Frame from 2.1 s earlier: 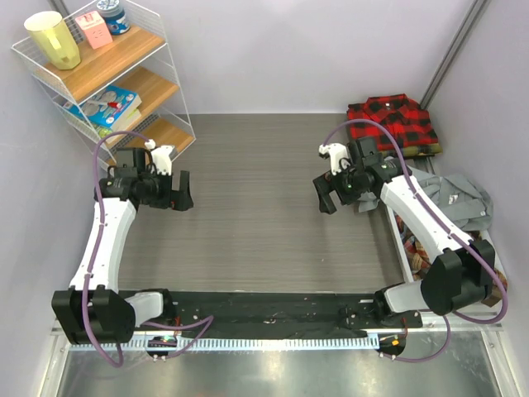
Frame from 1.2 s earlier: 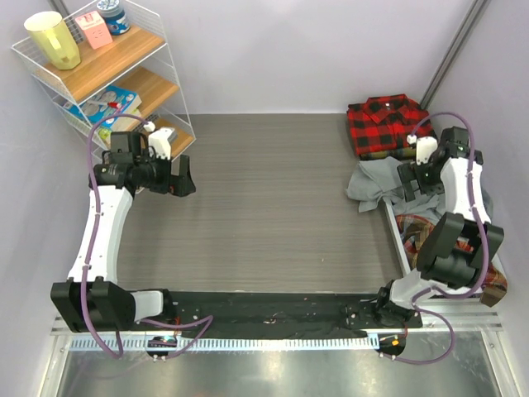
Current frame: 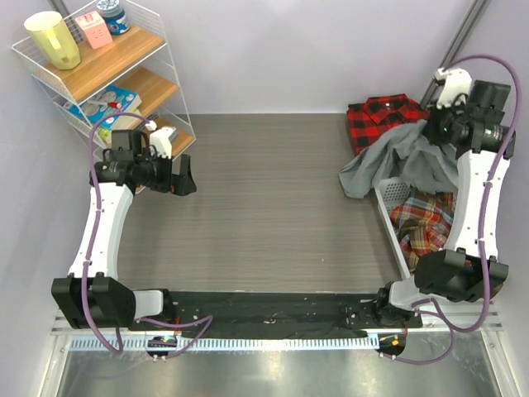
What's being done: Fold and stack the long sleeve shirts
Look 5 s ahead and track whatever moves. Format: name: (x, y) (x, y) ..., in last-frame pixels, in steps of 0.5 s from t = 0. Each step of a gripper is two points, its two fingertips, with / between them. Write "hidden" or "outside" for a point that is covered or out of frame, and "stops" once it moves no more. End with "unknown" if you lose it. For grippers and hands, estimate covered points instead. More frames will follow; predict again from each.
grey long sleeve shirt: (405, 160) (314, 139) (255, 187) (241, 209) (241, 209) (241, 209) (243, 209) (250, 204) (252, 206) (254, 207) (255, 202)
robot's left gripper: (171, 182)/(196, 187) (167, 177)/(194, 179) (169, 177)/(194, 182) (178, 190)/(198, 197) (183, 205)/(200, 215) (192, 229)/(209, 244) (194, 236)/(211, 251) (182, 216)/(182, 216) (158, 216)/(167, 221) (208, 232)/(214, 249) (224, 242)/(225, 243)
robot's right gripper: (425, 131)/(426, 131) (341, 88)/(342, 87) (285, 196)/(299, 179) (307, 193)/(321, 182) (296, 200)/(307, 187) (287, 200)/(296, 184) (285, 211)/(289, 205) (312, 169)/(312, 169) (336, 165)/(336, 165) (325, 171)/(325, 171) (325, 171)/(326, 171)

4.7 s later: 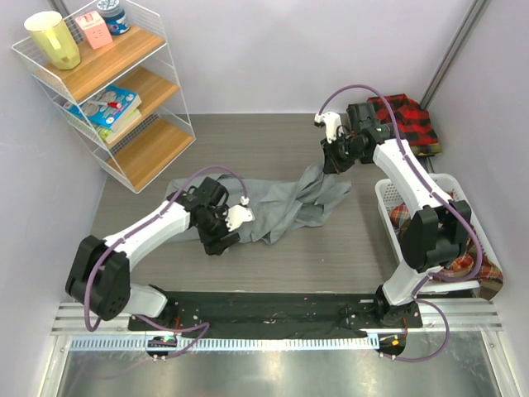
grey long sleeve shirt: (254, 207) (256, 197) (266, 177) (276, 198) (283, 227) (283, 227) (278, 222) (263, 233) (254, 246) (257, 246) (261, 241)
robot's left gripper: (215, 236)/(221, 253) (230, 218)/(230, 218) (203, 142)/(203, 142) (242, 222)/(242, 225) (218, 174)/(231, 186) (220, 168)/(235, 179) (219, 179)/(220, 179) (197, 185)/(197, 185) (184, 210)/(187, 213) (182, 207)/(193, 216) (181, 206)/(193, 216)
robot's right gripper: (325, 171)/(325, 171) (326, 169)/(326, 169) (314, 94)/(314, 93) (318, 246)/(319, 245) (331, 192)/(344, 180) (324, 177)/(339, 171) (323, 178)/(324, 178) (320, 155)/(320, 155) (308, 237)/(313, 225) (285, 203)/(299, 197) (288, 188)/(288, 188)

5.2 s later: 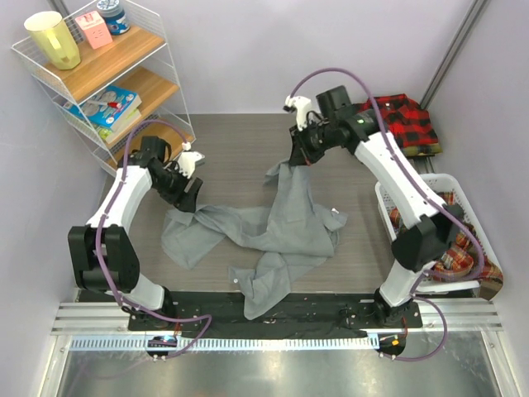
grey long sleeve shirt: (263, 237) (268, 230) (271, 225) (273, 220) (272, 215) (269, 213) (268, 215) (266, 218) (266, 218) (271, 191) (308, 158)
robot's left gripper: (181, 199)/(195, 210) (181, 208)/(197, 219) (169, 202)/(186, 212) (184, 206)/(203, 219) (180, 199)/(192, 208) (170, 197)/(173, 199) (174, 181)/(189, 194) (191, 179)/(202, 191) (195, 193)/(196, 194) (184, 135)/(184, 135) (154, 135)/(154, 136)
robot's right gripper: (291, 163)/(291, 163) (299, 140)/(299, 139) (305, 129)/(305, 128) (310, 113)/(310, 113) (314, 100)/(314, 100) (316, 100)/(316, 100) (312, 109)/(312, 109) (309, 120)/(309, 120) (313, 118)/(314, 118) (358, 77)/(358, 77) (508, 39)/(509, 39)

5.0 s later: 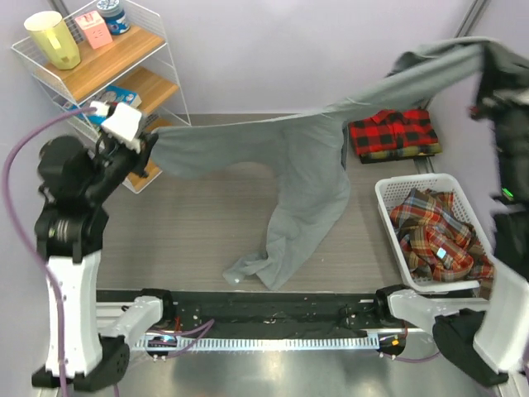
grey long sleeve shirt: (308, 157) (314, 199) (272, 190) (247, 205) (247, 205) (247, 205) (266, 201) (268, 201) (268, 201) (268, 200) (268, 194)
robot's left gripper: (156, 133)/(156, 133) (119, 133)/(119, 133) (172, 131)/(172, 131) (180, 149)/(193, 155) (180, 190)/(197, 198) (177, 224)/(191, 231) (170, 208)/(181, 215) (198, 199)/(213, 217) (234, 271)/(234, 282) (251, 271)/(251, 271) (291, 180)/(291, 180)
robot's right gripper: (490, 38)/(490, 38) outside (394, 49)/(394, 49) (310, 102)/(323, 85) (302, 155)/(309, 148) (304, 214)/(308, 210) (349, 195)/(353, 191) (322, 197)/(330, 185) (317, 227)/(324, 221) (323, 202)/(331, 195) (329, 160)/(346, 149)

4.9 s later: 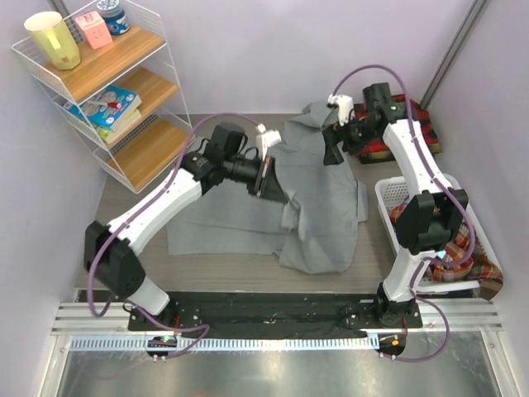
robot's left gripper: (288, 200)/(288, 200) (292, 165)/(292, 165) (293, 169)/(293, 169) (282, 175)/(283, 173) (188, 240)/(192, 247) (178, 245)/(180, 255) (176, 257)/(176, 258) (179, 236)/(179, 236) (182, 216)/(182, 216) (181, 218)/(181, 218) (177, 211)/(179, 216)
robot's right gripper: (325, 163)/(343, 151) (324, 184)/(339, 174) (307, 178)/(322, 156) (306, 174)/(306, 174) (321, 182)/(321, 182) (323, 185)/(323, 185) (327, 192)/(328, 192) (331, 163)/(331, 163) (315, 140)/(315, 140) (301, 141)/(301, 141) (297, 136)/(297, 136)

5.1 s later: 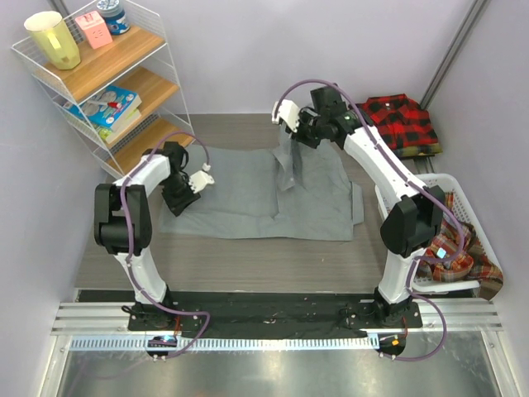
grey long sleeve shirt: (264, 186) (264, 186) (265, 188) (267, 202) (268, 208) stops
robot's left gripper: (175, 209)/(179, 215) (175, 210)/(183, 218) (183, 222)/(191, 231) (180, 241)/(186, 250) (194, 219)/(202, 228) (207, 196)/(218, 202) (210, 191)/(222, 195) (208, 190)/(223, 196) (205, 191)/(221, 196) (213, 199)/(227, 200) (207, 217)/(219, 202)
robot's right gripper: (297, 138)/(297, 138) (299, 167)/(299, 167) (298, 215)/(298, 215) (298, 236)/(298, 236) (284, 179)/(288, 175) (297, 170)/(311, 159) (276, 167)/(286, 158) (269, 190)/(279, 181) (274, 181)/(274, 181) (262, 171)/(262, 171) (238, 210)/(238, 209)

